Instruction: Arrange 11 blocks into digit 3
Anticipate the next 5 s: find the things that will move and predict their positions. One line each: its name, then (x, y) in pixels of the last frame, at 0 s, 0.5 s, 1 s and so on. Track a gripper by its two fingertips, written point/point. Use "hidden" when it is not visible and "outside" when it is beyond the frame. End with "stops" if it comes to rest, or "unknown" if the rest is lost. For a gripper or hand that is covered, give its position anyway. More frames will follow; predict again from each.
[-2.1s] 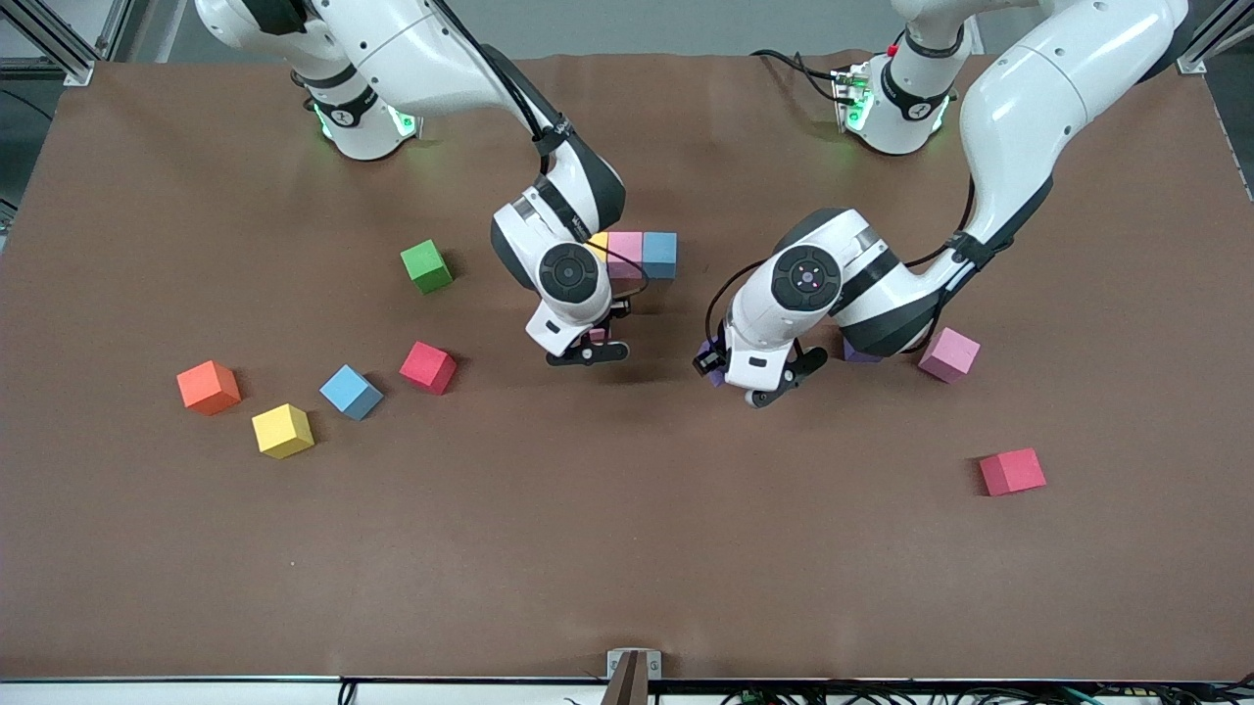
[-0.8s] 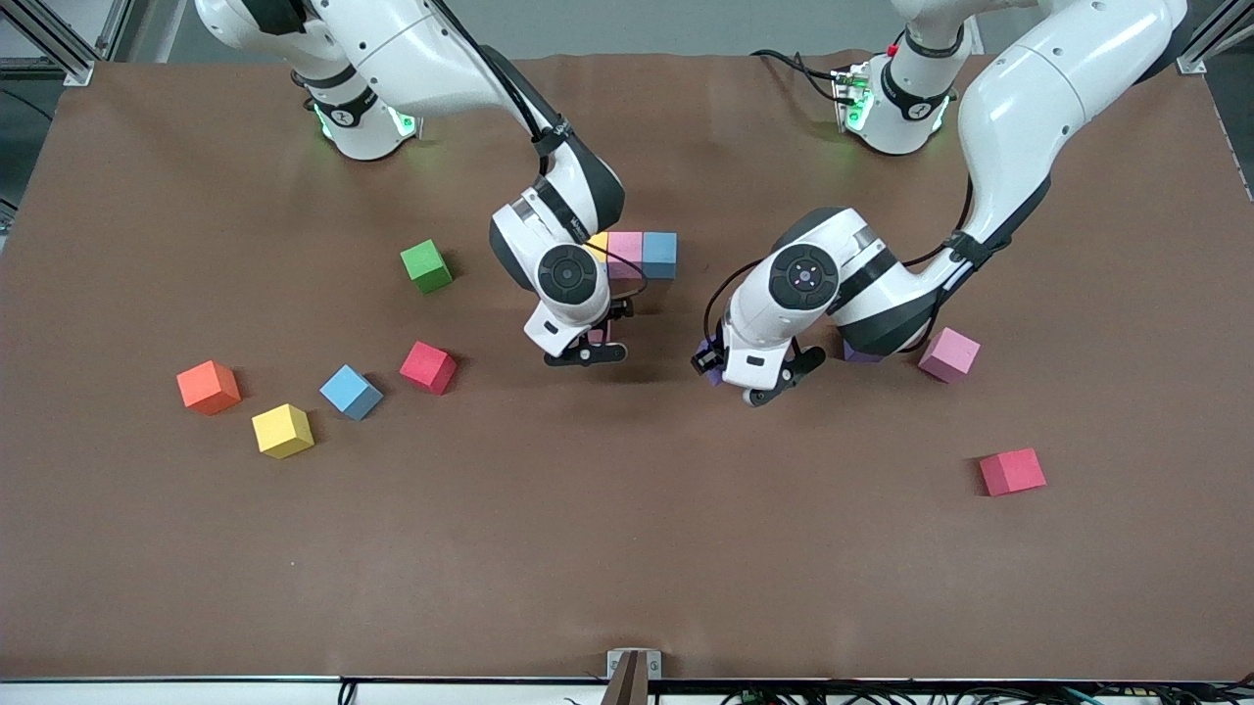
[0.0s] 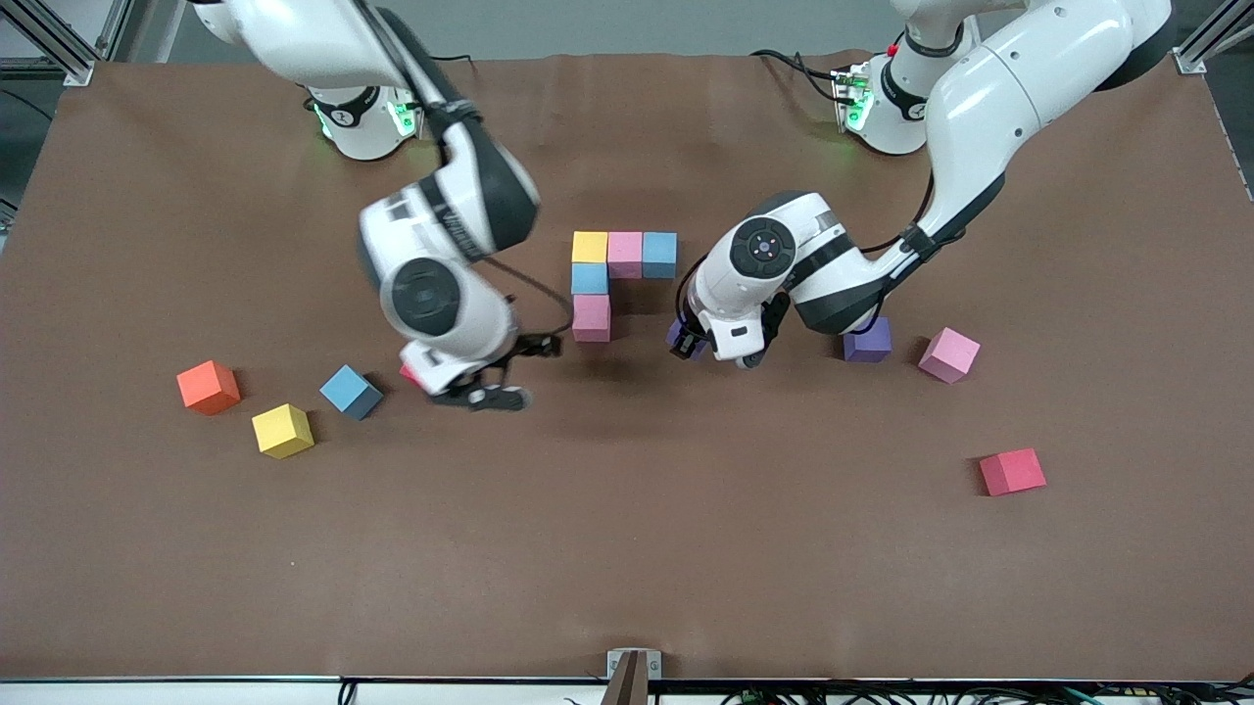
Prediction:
purple cube: (688, 339) (667, 329) (653, 325) (639, 322) (634, 320) (628, 319) stops
red cube: (427, 368) (427, 368) (427, 368) (427, 368) (427, 368) (430, 368) (431, 370) (440, 384) (480, 396) (551, 395) (580, 378)
robot's left gripper: (680, 346)/(695, 318) (661, 344)/(663, 313) (646, 345)/(645, 316) (633, 340)/(632, 311) (630, 337)/(628, 308) (625, 340)/(623, 311) (618, 336)/(616, 306) (621, 341)/(618, 296) (632, 321)/(631, 271) (706, 371)/(720, 319) (789, 392)/(830, 356)
robot's right gripper: (484, 347)/(543, 351) (368, 389)/(425, 403) (376, 383)/(429, 397) (389, 365)/(438, 381) (393, 360)/(441, 375) (404, 355)/(449, 370) (411, 355)/(446, 367) (417, 361)/(443, 369) (453, 386)/(483, 390) (538, 389)/(567, 386) (561, 371)/(590, 364)

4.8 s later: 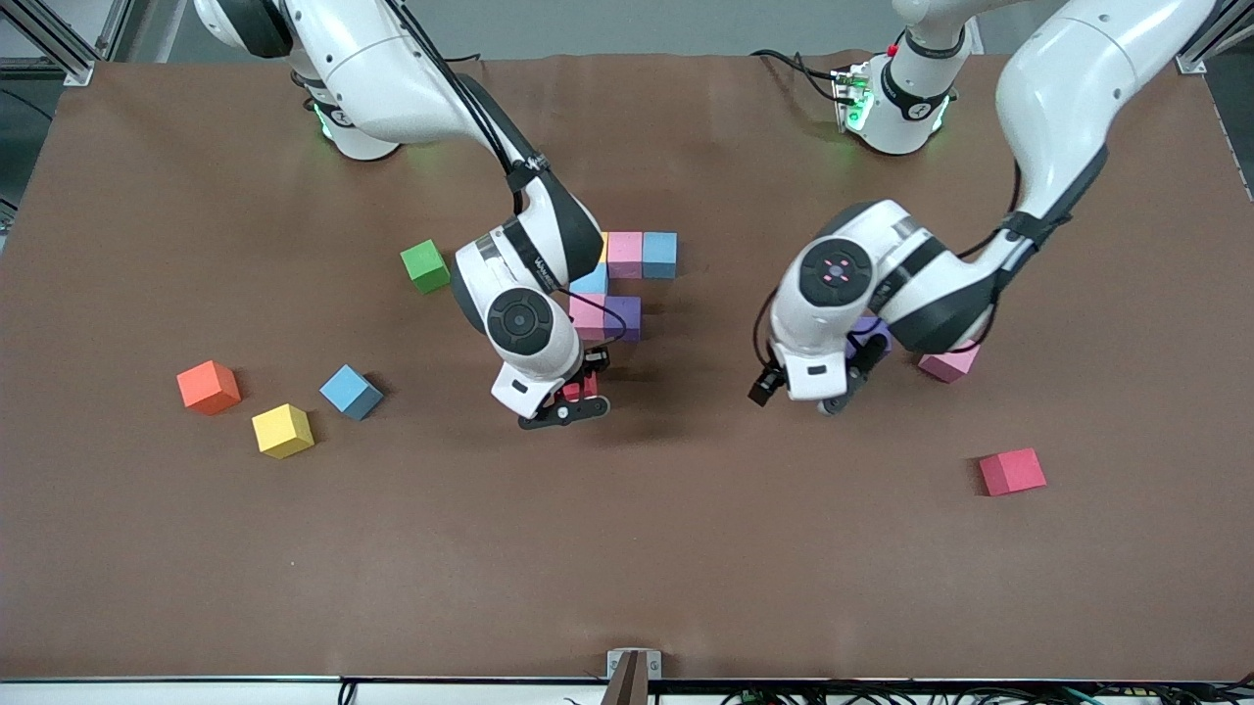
purple cube: (866, 339) (866, 339) (866, 339) (862, 343) (858, 347) (853, 352) (777, 348) (711, 342) (685, 336) (673, 331) (661, 325)
red cube: (578, 382) (584, 370) (591, 358) stops
robot's left gripper: (765, 392)/(797, 349) (827, 377)/(878, 357) (838, 361)/(890, 353) (843, 349)/(894, 344) (847, 342)/(894, 340) (848, 351)/(879, 344) (762, 358)/(786, 338) (708, 355)/(715, 325) (687, 353)/(683, 324) (676, 347)/(673, 318) (663, 338)/(662, 309)
robot's right gripper: (558, 377)/(587, 371) (565, 364)/(593, 358) (578, 347)/(606, 343) (572, 343)/(599, 341) (570, 344)/(599, 341) (545, 355)/(598, 352) (420, 392)/(477, 404) (340, 408)/(396, 422) (290, 406)/(343, 412) (309, 402)/(362, 397) (319, 385)/(370, 377)

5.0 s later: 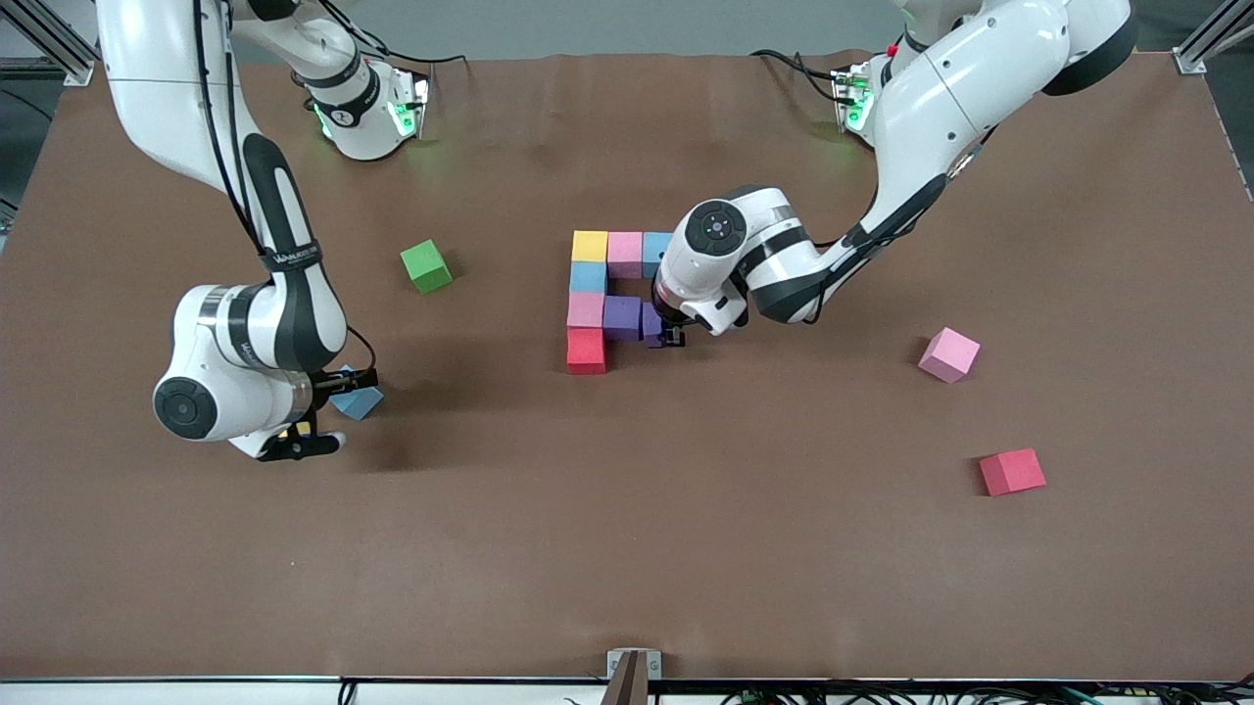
blue cube: (355, 394) (355, 394) (355, 394) (355, 394) (355, 394) (355, 394) (355, 394) (355, 394) (355, 394) (387, 398) (426, 404)
robot's left gripper: (664, 338)/(662, 309) (663, 337)/(662, 308) (663, 336)/(663, 307) (661, 334)/(661, 305) (659, 334)/(659, 307) (659, 338)/(659, 302) (658, 344)/(659, 296) (670, 337)/(672, 287) (749, 386)/(759, 332) (841, 447)/(863, 396) (904, 466)/(949, 436)
robot's right gripper: (320, 384)/(371, 376) (334, 395)/(380, 370) (324, 414)/(365, 379) (315, 406)/(365, 387) (313, 386)/(364, 400) (308, 376)/(352, 400) (320, 380)/(359, 407) (326, 378)/(362, 403) (332, 381)/(360, 400) (334, 385)/(358, 402) (361, 423)/(388, 430)

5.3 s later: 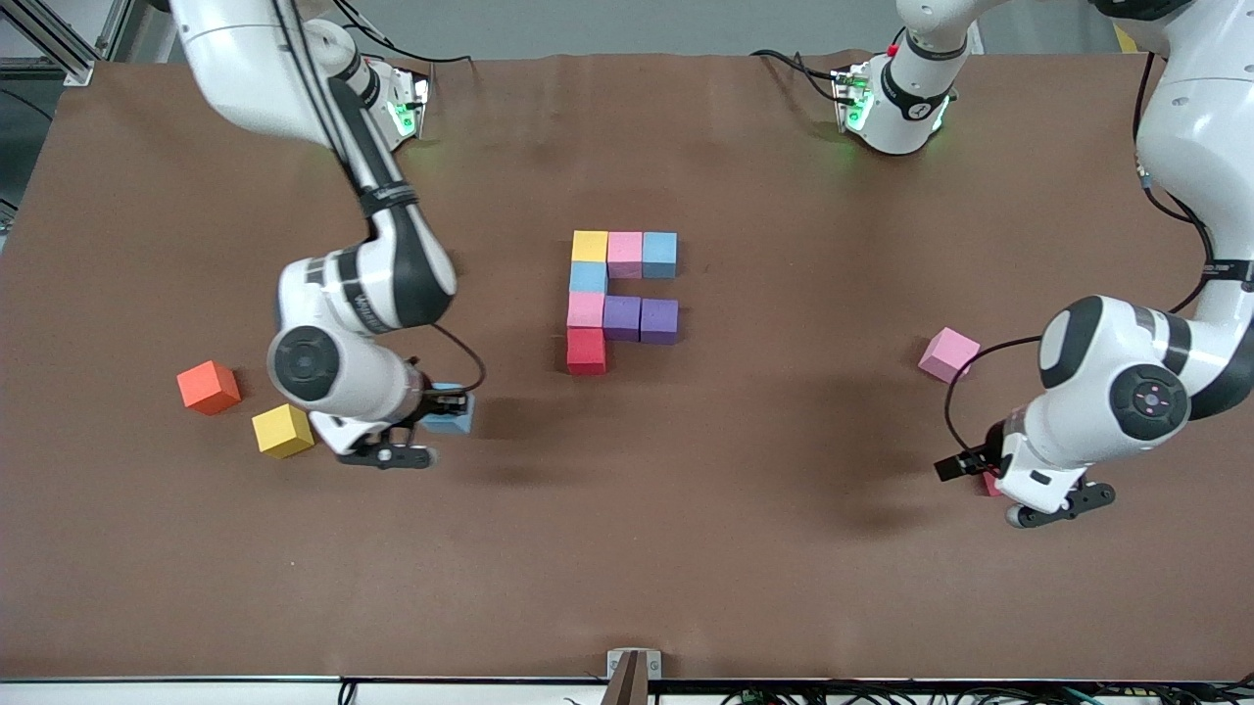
blue cube: (449, 407) hidden hidden hidden hidden hidden hidden (588, 388) stops
red cube: (1011, 472) (1011, 472) (1011, 472) (1009, 472) (1007, 472) (976, 480) (907, 487) (817, 473) (766, 458) (722, 443) (675, 420)
robot's left gripper: (948, 473)/(1001, 456) (994, 490)/(1050, 488) (1012, 490)/(1068, 490) (998, 486)/(1049, 481) (991, 485)/(1029, 478) (981, 492)/(1007, 484) (907, 503)/(930, 486) (813, 493)/(829, 467) (771, 480)/(778, 450) (727, 461)/(727, 430) (691, 439)/(687, 408)
robot's right gripper: (431, 407)/(461, 408) (520, 405)/(551, 400) (562, 400)/(592, 396) (569, 394)/(598, 393) (571, 388)/(599, 387) (577, 383)/(605, 382) (576, 384)/(605, 383) (574, 386)/(602, 385) (566, 386)/(610, 385) (539, 395)/(595, 395) (381, 421)/(442, 438)

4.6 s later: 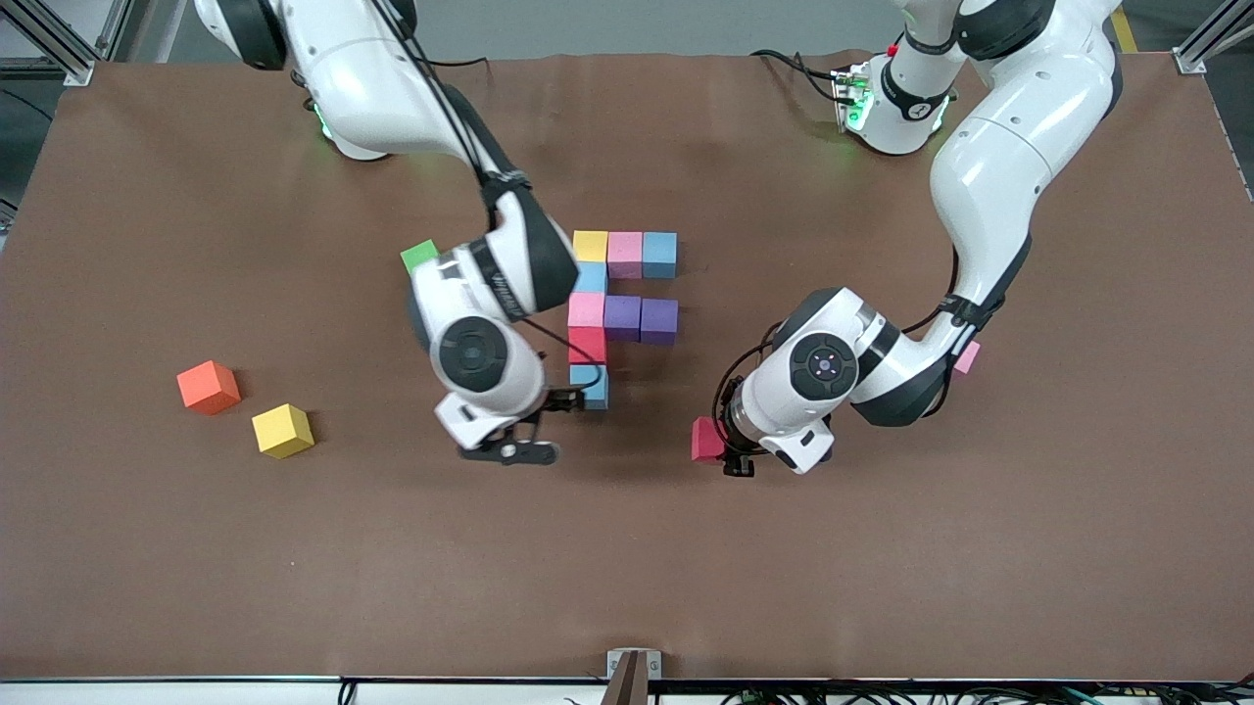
red cube: (711, 439) (665, 414) (639, 399) (629, 393) stops
robot's left gripper: (723, 458)/(721, 427) (677, 430)/(672, 401) (648, 412)/(643, 385) (638, 404)/(634, 377) (634, 401)/(630, 375) (631, 403)/(628, 376) (631, 422)/(626, 372) (695, 419)/(703, 367) (821, 424)/(841, 375) (886, 428)/(921, 386) (953, 411)/(997, 380)
robot's right gripper: (511, 401)/(569, 404) (343, 427)/(404, 448) (168, 397)/(231, 418) (38, 345)/(112, 356) (33, 328)/(110, 333) (36, 305)/(114, 310) (49, 309)/(126, 313) (43, 302)/(121, 306) stops

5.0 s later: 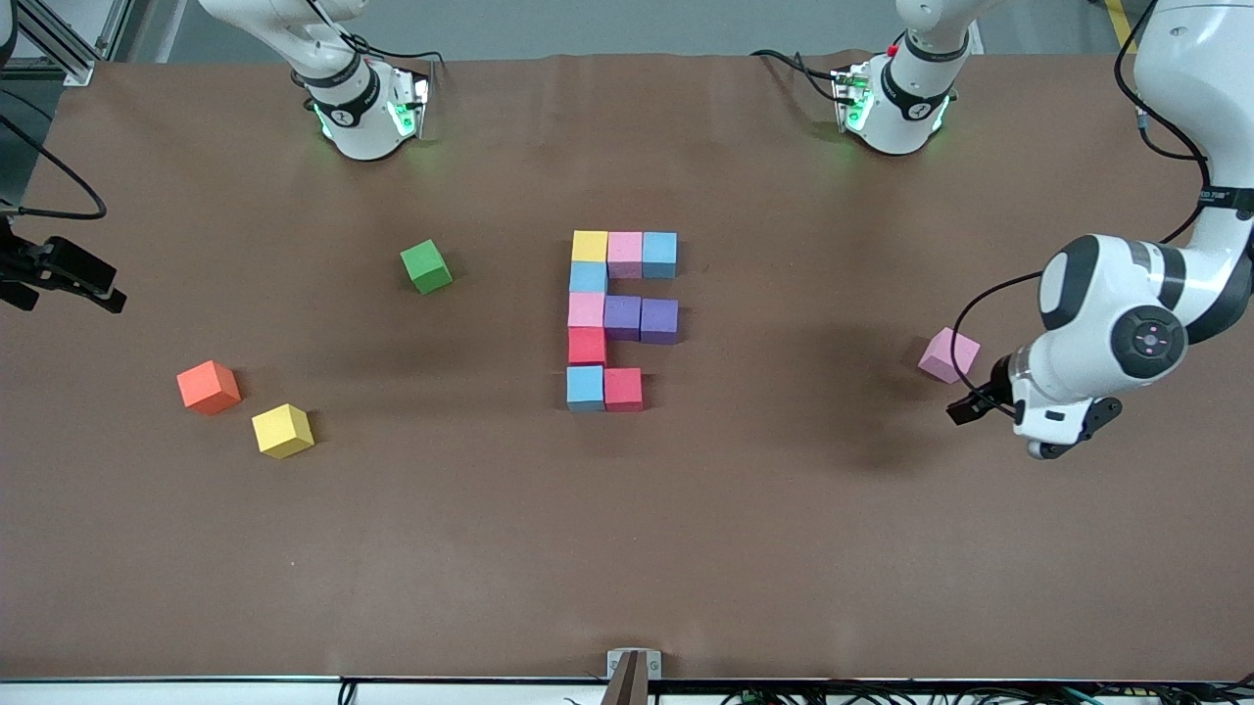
pink cube: (948, 354) (948, 354) (948, 354) (947, 356) (924, 368) (838, 395) (757, 415) (702, 400) (680, 386) (667, 386) (664, 386)
robot's left gripper: (955, 410)/(999, 379) (960, 389)/(996, 353) (953, 376)/(982, 336) (946, 370)/(971, 334) (929, 383)/(945, 361) (854, 423)/(868, 397) (754, 430)/(760, 400) (705, 414)/(705, 384) (685, 398)/(682, 369) (671, 397)/(669, 368) (669, 397)/(667, 368)

